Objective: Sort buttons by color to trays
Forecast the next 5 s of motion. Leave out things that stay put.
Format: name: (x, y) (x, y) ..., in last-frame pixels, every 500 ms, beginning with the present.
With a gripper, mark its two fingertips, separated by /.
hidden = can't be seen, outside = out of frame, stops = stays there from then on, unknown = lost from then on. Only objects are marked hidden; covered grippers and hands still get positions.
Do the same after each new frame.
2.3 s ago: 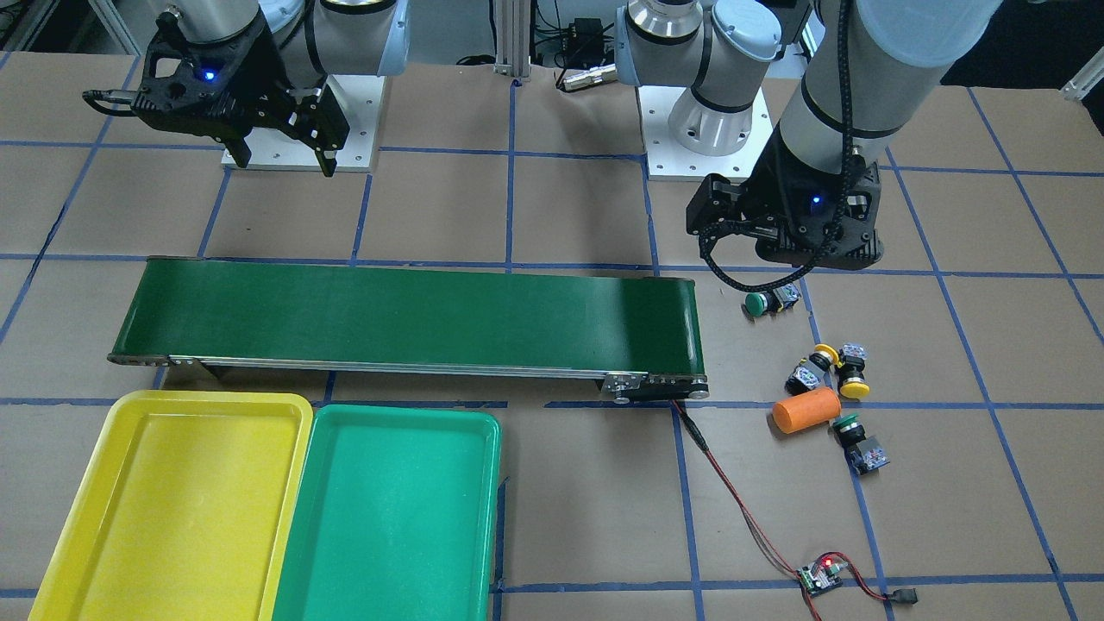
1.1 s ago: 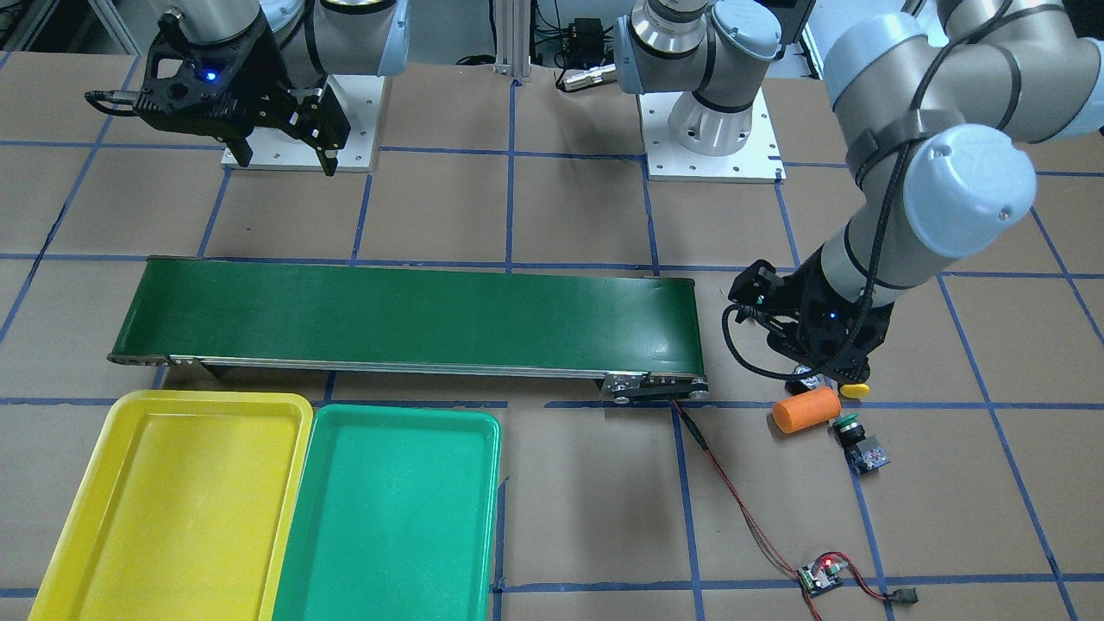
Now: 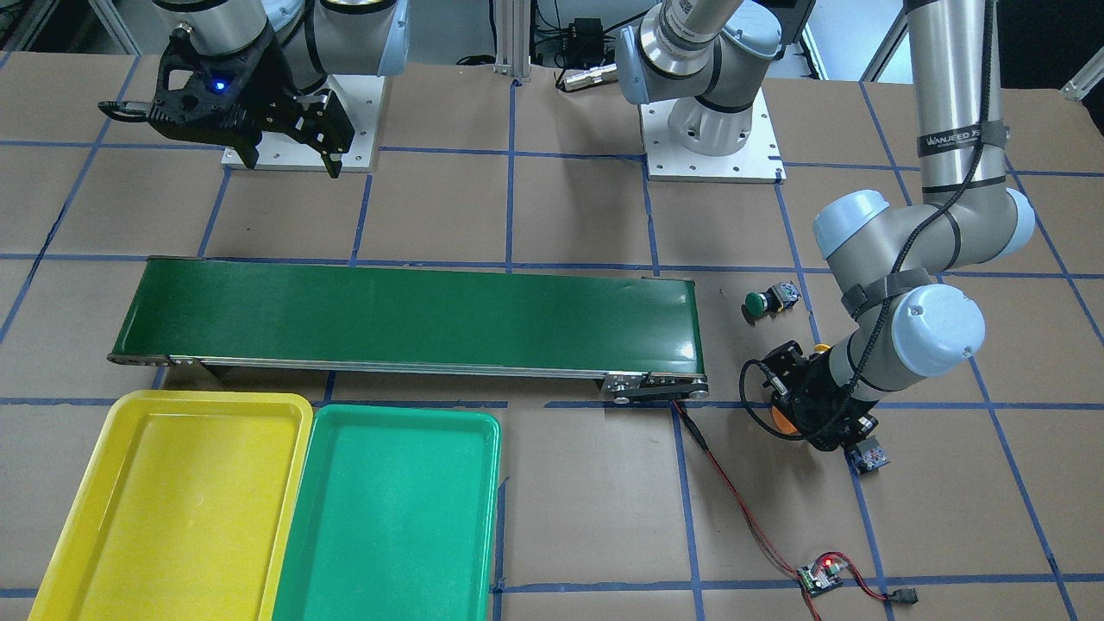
plain orange cylinder: (806, 411) (761, 394) (716, 378) (673, 360) (649, 332) (630, 315) (619, 315) (607, 314) (595, 314) (580, 314) (566, 314)
robot's left gripper: (813, 431)/(767, 385) (811, 419)/(784, 392) (801, 416)/(775, 389) (686, 374)/(670, 343) (651, 337)/(640, 307) (649, 330)/(633, 299) (684, 333)/(653, 278) (877, 318)/(821, 272) (1045, 319)/(974, 296) outside/(1081, 366) outside

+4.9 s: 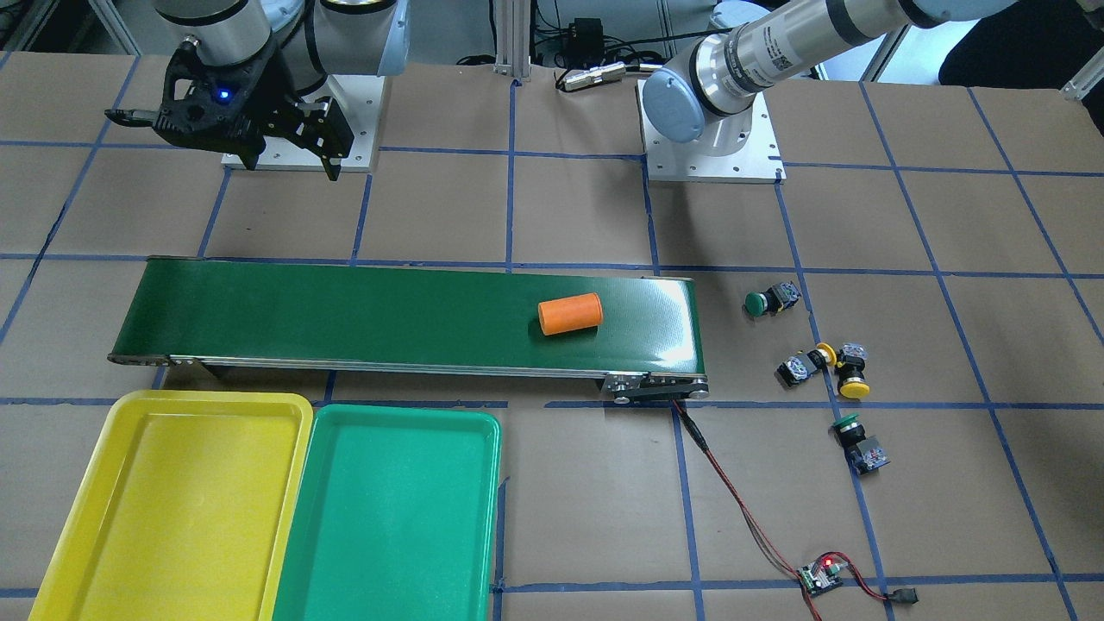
plain orange cylinder: (569, 314) (556, 313) (542, 312) (529, 312) (516, 312) (502, 311) (488, 310) (474, 310) (460, 310) (445, 310) (431, 309)
orange cylinder marked 4680: hidden hidden hidden hidden hidden hidden (1058, 417) (898, 367) (732, 348) (688, 333) (651, 319)
robot's left gripper: outside outside outside outside outside outside (1088, 420)/(1048, 402) (908, 344)/(872, 329) (757, 342)/(726, 318) (678, 321)/(658, 293) (631, 319)/(624, 290)

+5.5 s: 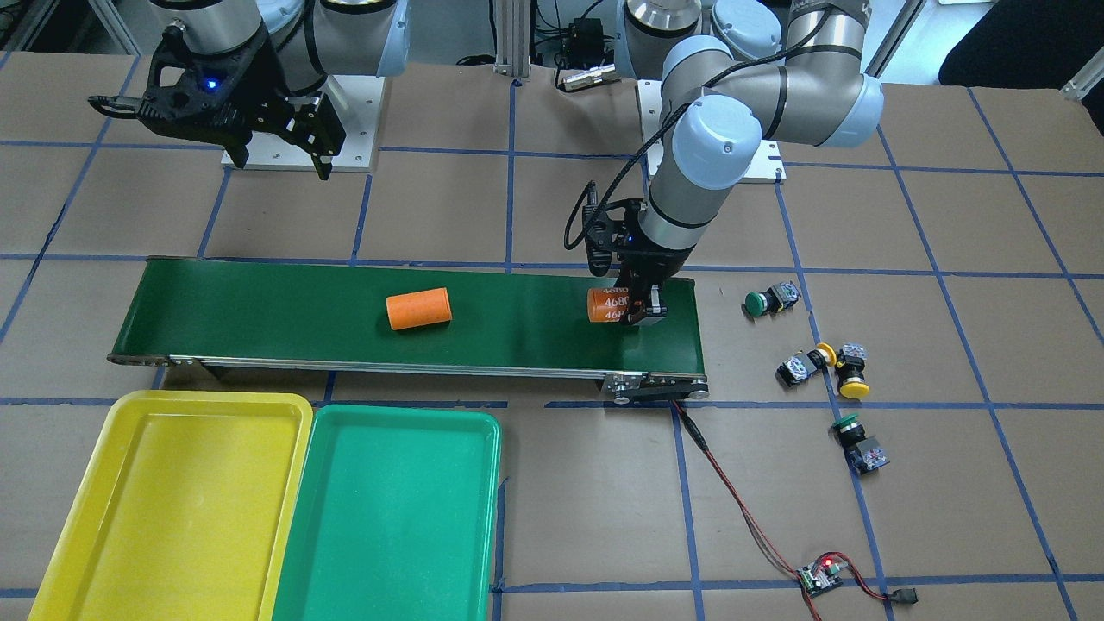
plain orange cylinder: (417, 309) (402, 308) (386, 307) (371, 307) (357, 306) (342, 305) (328, 305) (313, 305) (298, 305) (284, 305) (270, 305)
orange cylinder marked 4680: (616, 305) (605, 312) (593, 319) (580, 318) (566, 317) (552, 317) (537, 317) (523, 316) (508, 315) (494, 315) (479, 314)
green push button: (771, 300) (771, 300) (771, 300) (771, 300) (771, 300) (771, 300) (771, 300) (780, 302) (759, 305) (711, 307) (662, 310)
robot's left gripper: (625, 321)/(619, 292) (631, 330)/(619, 278) (694, 338)/(670, 283) (783, 326)/(752, 274) (797, 319)/(771, 268) (785, 319)/(759, 272) (779, 315)/(754, 270) (785, 310)/(773, 290) (792, 319)/(772, 303) (724, 322)/(699, 314) (658, 306)/(633, 306)
robot's right gripper: (324, 175)/(248, 164) (322, 145)/(244, 134) (323, 115)/(245, 104) (334, 107)/(258, 99) (343, 115)/(268, 108) (344, 140)/(268, 134) (337, 145)/(261, 139) (328, 136)/(247, 129) stops

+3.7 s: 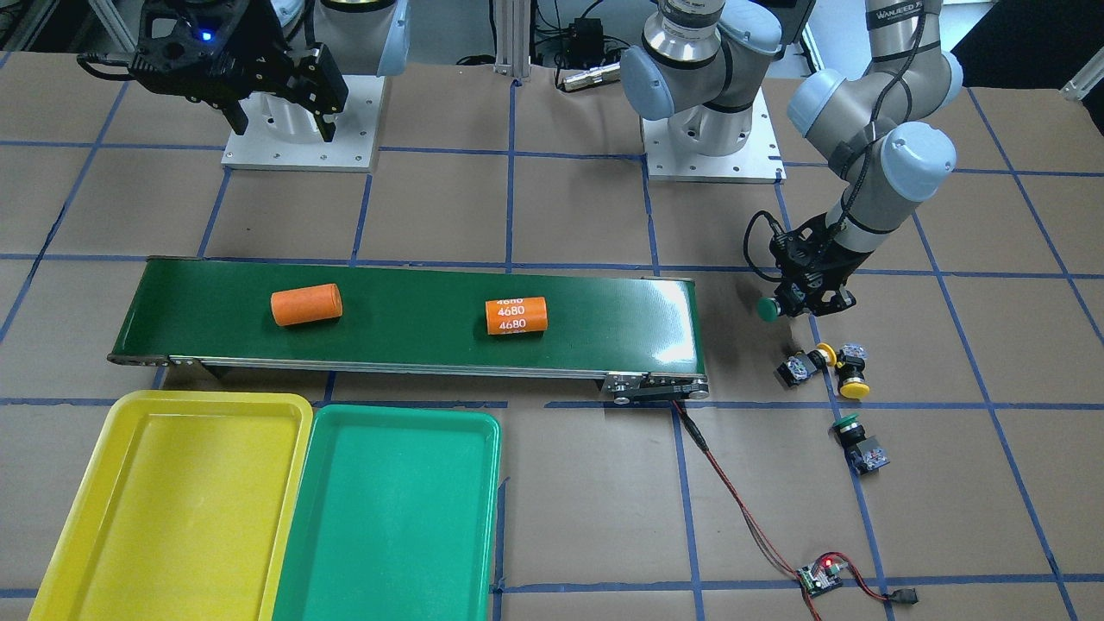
plain orange cylinder: (305, 305) (292, 305) (278, 305) (264, 305) (250, 304) (236, 304) (222, 304) (207, 303) (193, 302) (178, 301) (164, 300)
orange cylinder marked 4680: (516, 316) (501, 315) (487, 314) (473, 314) (460, 314) (446, 314) (432, 313) (418, 312) (404, 312) (390, 311) (376, 310)
green push button: (785, 304) (736, 306) (688, 308) (643, 311) (627, 315) (612, 317) (600, 316) (587, 316) (574, 315) (560, 314) (547, 314)
robot's left gripper: (792, 314)/(777, 295) (771, 324)/(747, 311) (687, 314)/(661, 311) (649, 307)/(625, 308) (669, 309)/(615, 314) (739, 330)/(680, 330) (784, 352)/(726, 329) (808, 361)/(763, 318) (821, 376)/(784, 329) (815, 386)/(779, 342) (794, 387)/(776, 368)
robot's right gripper: (328, 137)/(248, 131) (330, 139)/(251, 133) (332, 140)/(253, 134) (331, 139)/(252, 133) (334, 142)/(256, 135) (334, 143)/(256, 137) (334, 145)/(257, 139) (332, 149)/(255, 142) (338, 161)/(261, 155) stops

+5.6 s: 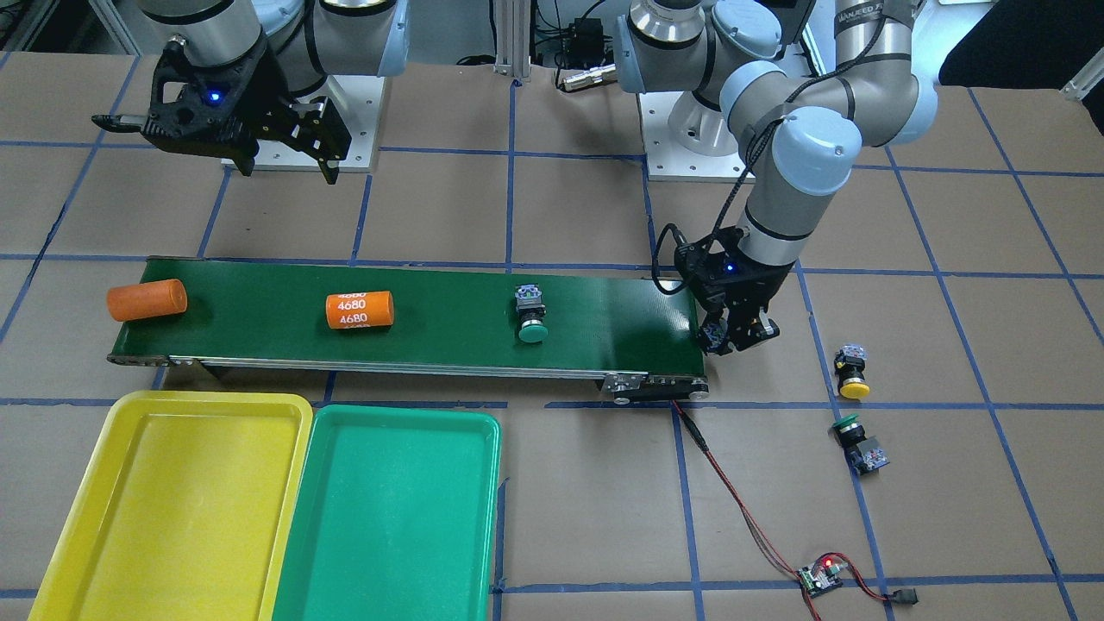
plain orange cylinder: (147, 300) (112, 319) (77, 339) (56, 351) stops
orange cylinder marked 4680: (359, 310) (345, 310) (331, 309) (317, 308) (303, 307) (288, 307) (274, 307) (259, 306) (245, 305) (230, 304) (216, 303)
green push button: (530, 314) (516, 313) (503, 313) (489, 312) (475, 312) (462, 311) (448, 310) (433, 310) (420, 310) (407, 310) (392, 312)
yellow push button: (724, 328) (685, 325) (646, 322) (617, 320) (604, 319) (591, 319) (578, 319) (564, 318) (550, 317) (537, 317) (523, 317)
green push button: (859, 445) (859, 445) (859, 445) (859, 445) (859, 445) (860, 445) (858, 441) (854, 432) (829, 413) (742, 359) (669, 318)
robot's left gripper: (720, 352)/(706, 331) (648, 331)/(640, 309) (642, 339)/(629, 298) (760, 379)/(717, 326) (839, 407)/(776, 385) (900, 430)/(839, 439) (895, 447)/(845, 460) (866, 446)/(842, 452) (838, 423)/(813, 426) (733, 341)/(706, 337) (676, 322)/(649, 319)
robot's right gripper: (332, 178)/(254, 170) (333, 178)/(255, 171) (332, 179)/(254, 172) (333, 187)/(257, 179) (342, 207)/(267, 200) (360, 241)/(289, 229) (398, 273)/(331, 262) (422, 284)/(358, 276) (434, 285)/(371, 278) (435, 293)/(373, 285) (429, 302)/(375, 294)

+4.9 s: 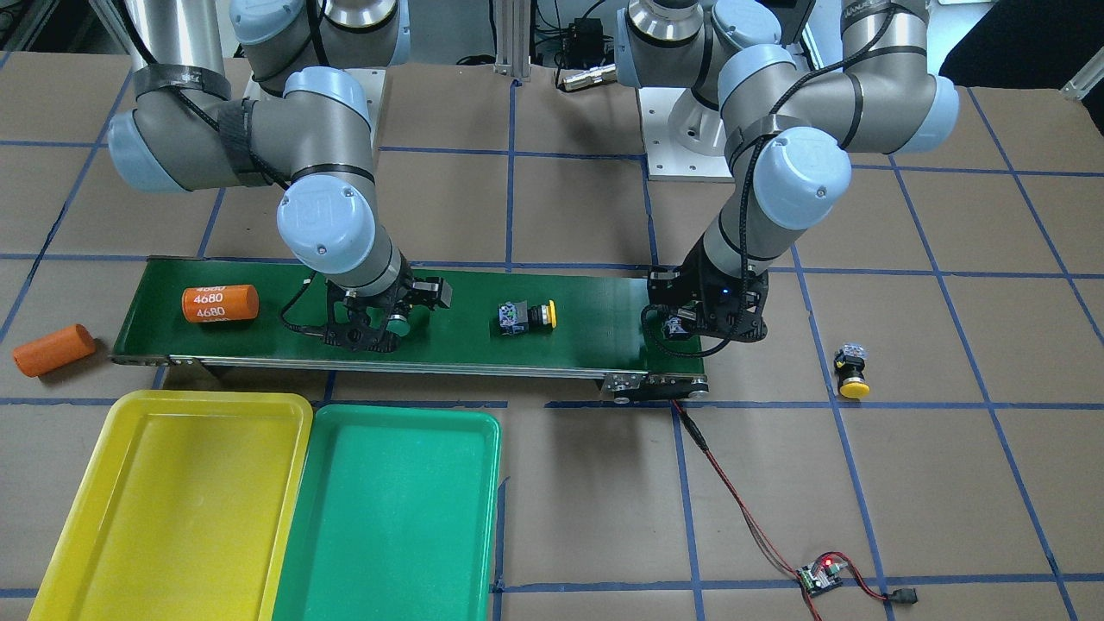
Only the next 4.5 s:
orange cylinder marked 4680: (219, 304) (205, 303) (191, 302) (176, 301) (161, 301) (146, 300) (130, 299) (91, 306) (71, 297) (79, 271)
green push button: (397, 310) (374, 316) (352, 321) (345, 362) (344, 419) (343, 470) stops
yellow push button: (526, 317) (512, 317) (498, 316) (484, 315) (470, 315) (456, 314) (441, 314) (426, 313) (412, 312) (398, 312)
green push button: (674, 317) (650, 319) (625, 320) (607, 320) (593, 319) (578, 317) (565, 316) (552, 316) (537, 315) (523, 314)
yellow push button: (852, 373) (852, 373) (852, 373) (852, 373) (852, 373) (852, 373) (851, 373) (814, 362) (744, 341) (660, 315)
robot's left gripper: (687, 320)/(661, 316) (663, 324)/(623, 321) (750, 340)/(684, 333) (867, 381)/(803, 366) (879, 394)/(819, 379) (876, 391)/(820, 379) (863, 393)/(829, 385) (838, 388)/(816, 380) (710, 345)/(692, 329) (619, 314)/(613, 296)
robot's right gripper: (431, 301)/(373, 293) (406, 306)/(378, 302) (371, 317)/(341, 311) (348, 391)/(316, 386) (358, 444)/(327, 442) (359, 457)/(315, 454) (355, 436)/(287, 421) (362, 364)/(309, 331) (376, 325)/(336, 284) (385, 322)/(348, 280)

